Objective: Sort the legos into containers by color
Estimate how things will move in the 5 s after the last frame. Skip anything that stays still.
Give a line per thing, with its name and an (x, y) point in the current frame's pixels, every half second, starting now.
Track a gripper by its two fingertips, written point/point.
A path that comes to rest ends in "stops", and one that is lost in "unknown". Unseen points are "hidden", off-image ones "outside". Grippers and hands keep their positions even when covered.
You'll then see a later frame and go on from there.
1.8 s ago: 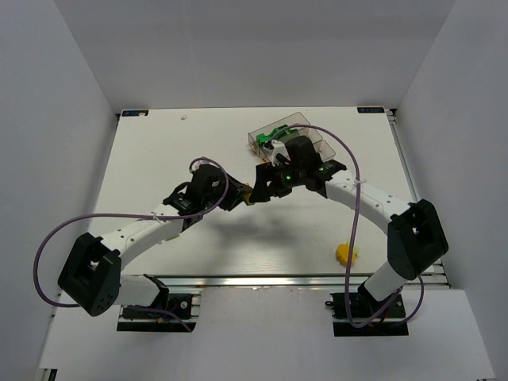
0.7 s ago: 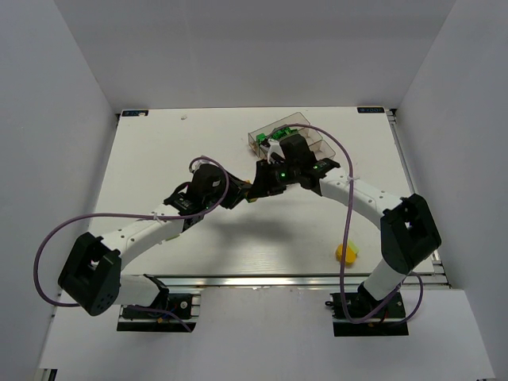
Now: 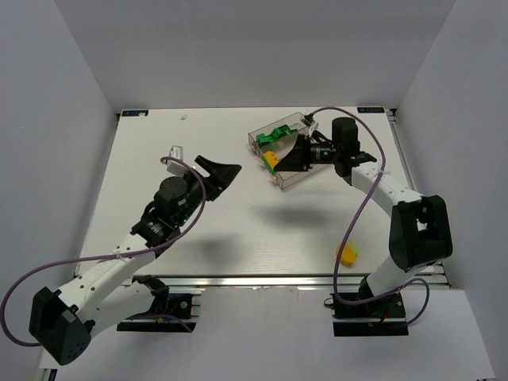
flat green lego: (268, 164) (264, 168) (265, 174) (264, 174) (262, 175) (258, 173) (267, 161) (274, 153) (273, 147) (270, 140) (268, 140)
long orange lego: (271, 160) (268, 163) (268, 168) (268, 169) (272, 164) (283, 148) (291, 126) (303, 120) (309, 125) (313, 133) (314, 136)
robot's left gripper: (229, 176)/(240, 166) (250, 173)/(259, 173) (256, 170)/(262, 173) (264, 173)/(266, 174) (265, 173)/(267, 174) (258, 172)/(260, 173) (262, 158)/(268, 158) (272, 154)/(279, 154) (270, 131)/(278, 131) (266, 127)/(273, 126) (262, 126)/(274, 124)
robot's right gripper: (272, 168)/(275, 168) (271, 170)/(269, 169) (272, 175)/(270, 175) (270, 176)/(268, 176) (272, 176)/(270, 175) (284, 157)/(283, 156) (290, 132)/(293, 129) (305, 128)/(311, 125) (309, 139)/(315, 137) (314, 143)/(320, 141) (314, 145)/(320, 143)

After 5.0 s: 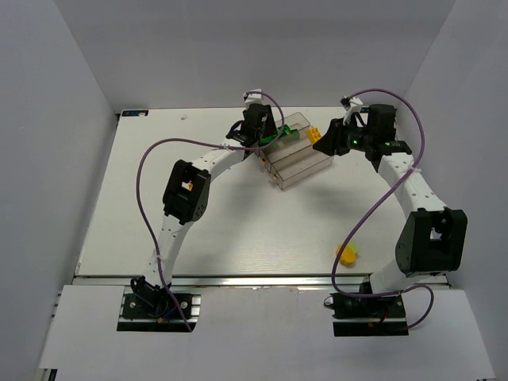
long orange lego: (314, 136) (310, 135) (300, 133) (294, 141) (292, 148) stops
robot's left gripper: (262, 126)/(273, 124) (247, 131)/(259, 128) (196, 178)/(215, 170) (185, 197)/(203, 187) (184, 199)/(202, 189) (191, 190)/(202, 186) (186, 189)/(205, 185) (185, 190)/(199, 186) (189, 190)/(198, 188) (234, 165)/(242, 164) (271, 146)/(278, 146)
robot's right gripper: (314, 145)/(321, 143) (311, 144)/(317, 141) (304, 143)/(309, 137) (299, 146)/(304, 139) (296, 148)/(308, 132) (299, 153)/(299, 150) (299, 181)/(303, 169) (300, 181)/(303, 169) (300, 180)/(303, 169) (301, 167)/(301, 167) (304, 167)/(304, 167)

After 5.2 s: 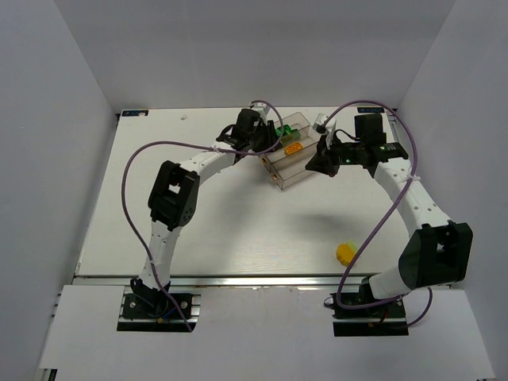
rounded orange lego: (346, 254) (346, 254) (346, 254) (346, 254) (344, 254) (342, 254) (339, 250) (325, 227) (294, 213) (280, 204) (276, 204)
lime green lego: (352, 248) (352, 248) (352, 248) (352, 248) (351, 249) hidden hidden hidden (303, 209) (289, 203) (287, 203)
robot's left gripper: (274, 146)/(281, 146) (274, 141)/(286, 141) (243, 150)/(258, 149) (202, 185)/(222, 180) (199, 191)/(218, 185) (196, 193)/(218, 184) (195, 196)/(216, 185) (225, 193)/(239, 185) (260, 200)/(271, 195) (274, 201)/(283, 197) (278, 202)/(283, 199)
robot's right gripper: (306, 166)/(306, 166) (306, 181)/(310, 166) (333, 233)/(323, 210) (357, 246)/(343, 224) (358, 261)/(344, 240) (354, 258)/(342, 238) (352, 254)/(344, 241) (334, 224)/(328, 210) (301, 218)/(300, 203) (285, 213)/(285, 198) (286, 211)/(286, 196)

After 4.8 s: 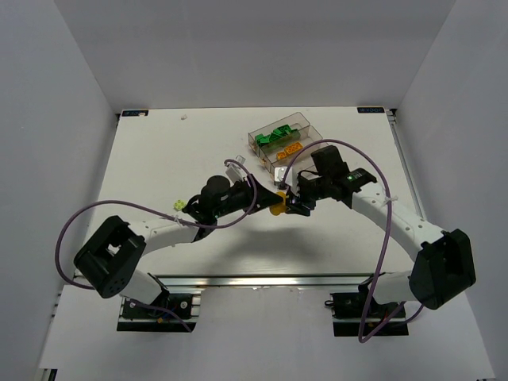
rounded orange lego: (278, 203) (274, 205) (259, 200) (252, 200) (250, 201) (251, 200) (253, 197) (266, 174) (275, 149) (279, 145) (280, 145)
lime green lego: (287, 202) (287, 205) (294, 187) hidden hidden hidden (294, 167) stops
robot's left gripper: (278, 201)/(282, 199) (272, 202)/(277, 199) (255, 197)/(260, 195) (248, 199)/(253, 196) (247, 199)/(252, 196) (247, 199)/(253, 197) (251, 194)/(257, 191) (264, 170)/(271, 170) (274, 142)/(282, 145) stops
robot's right gripper: (285, 211)/(286, 196) (289, 212)/(289, 197) (298, 196)/(303, 184) (291, 164)/(302, 157) (294, 163)/(305, 158) (294, 162)/(309, 155) (296, 159)/(313, 146) (302, 167)/(309, 154) (309, 173)/(310, 172) stops

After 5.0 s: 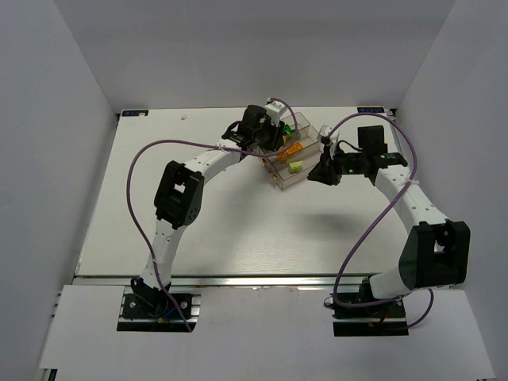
rounded orange lego: (280, 144) (274, 153) stops
small lime green lego: hidden hidden (180, 206) (180, 206) (180, 206) (180, 206) (182, 206) (183, 206) (189, 201) (202, 191) (267, 175)
robot's left gripper: (276, 139)/(283, 143) (270, 134)/(289, 143) (249, 140)/(271, 146) (211, 170)/(235, 164) (179, 200)/(200, 184) (165, 216)/(180, 201) (174, 213)/(187, 202) (174, 215)/(187, 204) (178, 208)/(185, 202) (206, 190)/(214, 186) (267, 176)/(274, 175)
robot's right gripper: (308, 177)/(309, 174) (308, 177)/(309, 175) (305, 179)/(307, 175) (302, 182)/(304, 177) (291, 191)/(294, 181) (290, 193)/(294, 183) (290, 193)/(294, 183) (290, 194)/(294, 184) (290, 194)/(294, 184) (297, 178)/(298, 177) (309, 170)/(310, 168)

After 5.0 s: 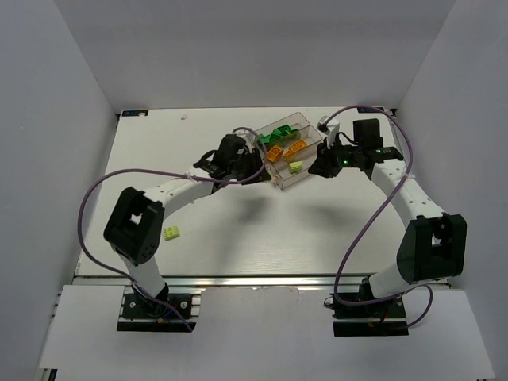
small lime green lego: (268, 175) (280, 170) (291, 167) (291, 173) stops
rectangular lime green lego: (171, 233) hidden hidden hidden (171, 233) (171, 233) (171, 233) (171, 233) (173, 230) (180, 222) (185, 217)
robot's left gripper: (261, 179)/(269, 177) (283, 169)/(290, 168) (283, 165)/(292, 165) (281, 164)/(295, 163) (246, 164)/(268, 156) (192, 199)/(208, 179) (164, 232)/(176, 209) (163, 239)/(171, 217) (166, 238)/(171, 221) (168, 233)/(171, 224) (187, 214)/(192, 206)

